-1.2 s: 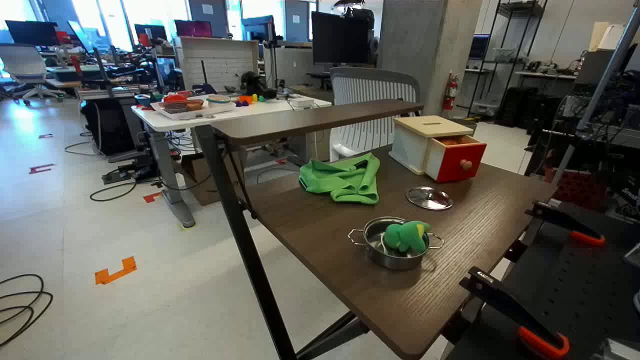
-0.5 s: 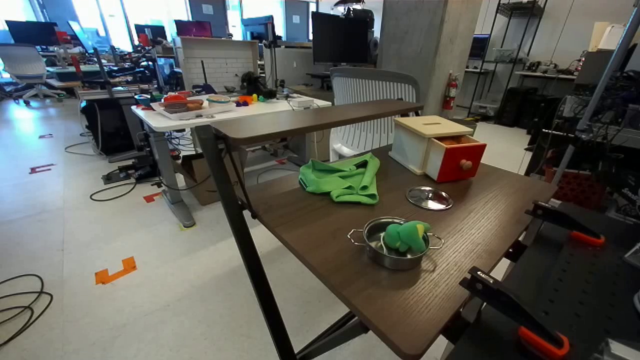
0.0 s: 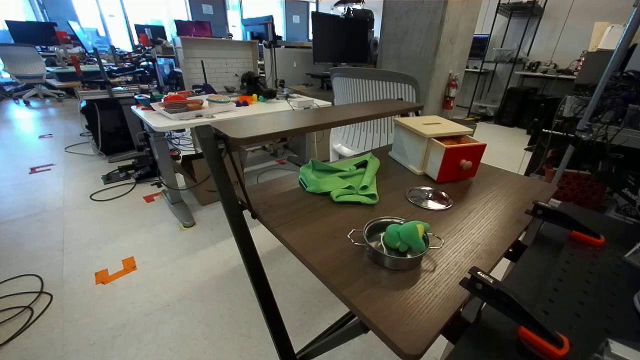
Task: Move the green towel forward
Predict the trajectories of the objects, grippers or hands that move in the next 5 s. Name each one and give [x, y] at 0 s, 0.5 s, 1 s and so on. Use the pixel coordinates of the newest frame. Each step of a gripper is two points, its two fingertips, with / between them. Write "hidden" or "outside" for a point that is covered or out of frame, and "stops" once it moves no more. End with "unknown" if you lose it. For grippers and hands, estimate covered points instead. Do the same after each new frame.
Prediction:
gripper: outside [586, 13]/outside [518, 86]/[514, 86] [509, 127]/[503, 130] [512, 132]/[508, 134] [511, 132]/[508, 134] [511, 132]/[508, 134] [511, 132]/[508, 134] [484, 129]/[466, 129] [441, 103]/[415, 104] [398, 105]/[372, 108]

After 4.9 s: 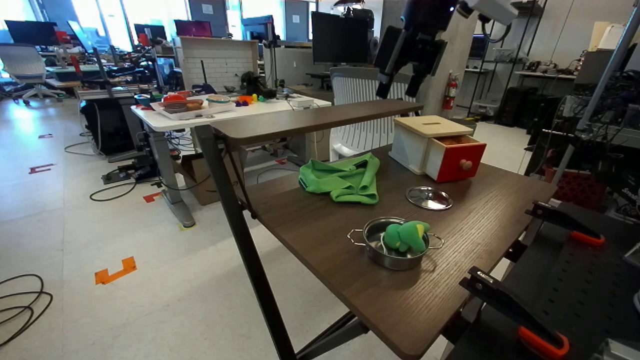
green towel: [342, 179] [342, 179] [342, 179] [342, 179] [342, 179] [341, 180] [341, 185] [344, 193] [358, 200] [382, 205] [398, 206]
steel pot lid: [429, 198] [429, 198] [429, 198] [429, 198] [429, 198] [429, 198] [429, 198] [429, 198] [429, 198] [437, 198] [451, 198]
gripper: [409, 97]/[382, 99] [377, 135]/[350, 139] [366, 158]/[338, 164] [368, 157]/[339, 163] [361, 167]/[333, 174] [356, 180]/[329, 189] [355, 187]/[329, 198] [360, 199]/[334, 214] [371, 206]/[346, 222] [399, 211]/[374, 228] [412, 205]/[387, 220]

